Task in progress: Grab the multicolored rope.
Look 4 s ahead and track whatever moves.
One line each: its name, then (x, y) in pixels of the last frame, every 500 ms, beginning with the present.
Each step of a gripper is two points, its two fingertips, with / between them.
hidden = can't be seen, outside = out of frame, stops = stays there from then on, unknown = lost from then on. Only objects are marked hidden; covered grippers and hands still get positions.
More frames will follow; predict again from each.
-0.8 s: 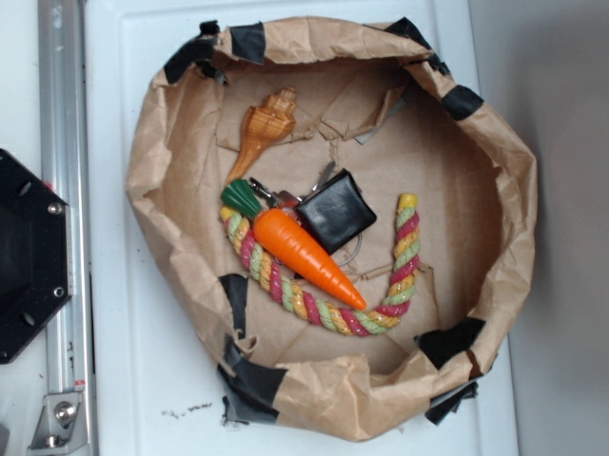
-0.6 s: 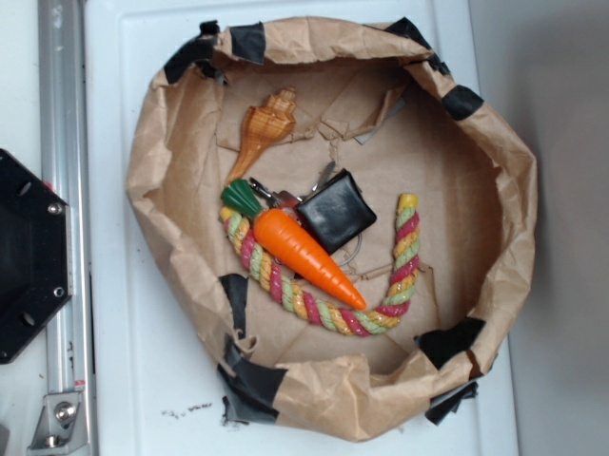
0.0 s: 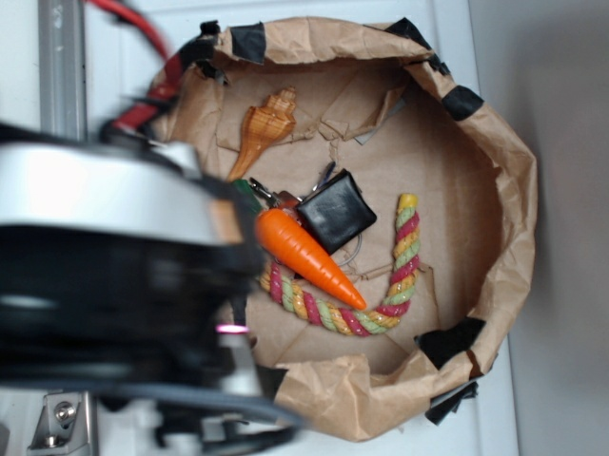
multicolored rope: (328, 283) (328, 283) (329, 282) (329, 281) (329, 281) (329, 280) (338, 278) (340, 248) (328, 201)
orange toy carrot: (291, 243) (291, 243) (291, 244) (290, 245) (291, 245) (288, 244) (290, 245) (291, 225) (282, 189)
small black leather pouch: (336, 211) (336, 211) (336, 211) hidden hidden hidden hidden hidden (313, 168)
bunch of keys on a ring: (304, 217) (304, 217) (304, 217) hidden hidden hidden hidden hidden (265, 226)
black robot gripper: (234, 328)/(211, 195) (336, 307)/(319, 186) (395, 307)/(386, 201) (396, 333)/(396, 243) (395, 330)/(400, 250) (370, 324)/(377, 265) (369, 317)/(376, 279) (383, 275)/(384, 244) (384, 210)/(383, 180)

